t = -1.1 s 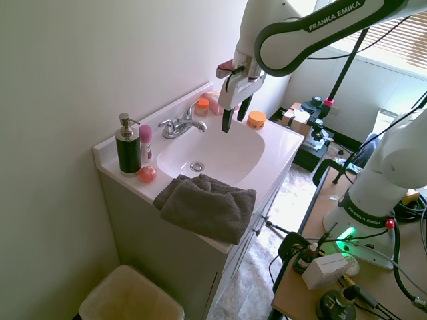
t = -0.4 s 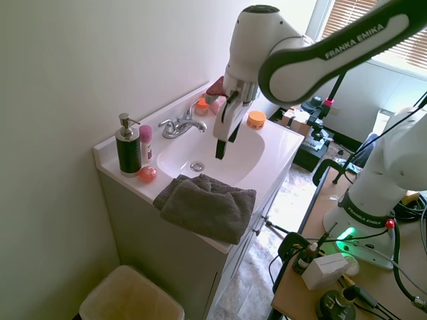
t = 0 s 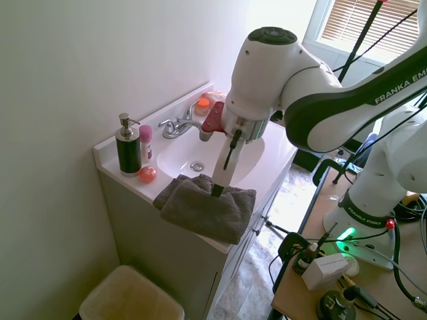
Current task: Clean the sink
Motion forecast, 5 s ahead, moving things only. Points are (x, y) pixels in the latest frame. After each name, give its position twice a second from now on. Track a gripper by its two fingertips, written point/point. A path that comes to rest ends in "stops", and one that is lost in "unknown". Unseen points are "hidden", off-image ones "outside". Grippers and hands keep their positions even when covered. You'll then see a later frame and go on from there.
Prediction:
gray towel: (206, 207) (206, 207) (207, 206) (209, 206) (210, 204) (213, 192) (210, 184) (217, 179) (225, 171) (232, 160) (234, 153)
gripper: (226, 173)/(216, 196) (213, 185)/(201, 209) (212, 191)/(200, 213) (212, 195)/(201, 214) (211, 201)/(205, 211) (209, 190)/(206, 194) (205, 181)/(200, 183) (214, 186)/(209, 188) (223, 179)/(220, 183) (235, 163)/(233, 166) (234, 154)/(232, 158)

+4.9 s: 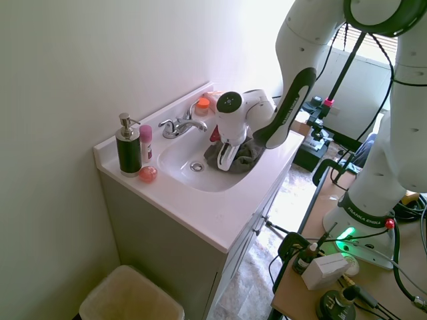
gray towel: (234, 155) (230, 144) (222, 150) (215, 158) (207, 167) (203, 173) (203, 174) (202, 175) (201, 195) (200, 217) (203, 206)
gripper: (234, 156)/(232, 159) (229, 147)/(227, 151) (219, 151)/(217, 155) (208, 166)/(205, 169) (200, 172)/(197, 175) (195, 176)/(191, 178) (189, 180)/(185, 182) (190, 182)/(185, 183) (195, 190)/(191, 192) (202, 222)/(199, 226) (204, 207)/(203, 212)

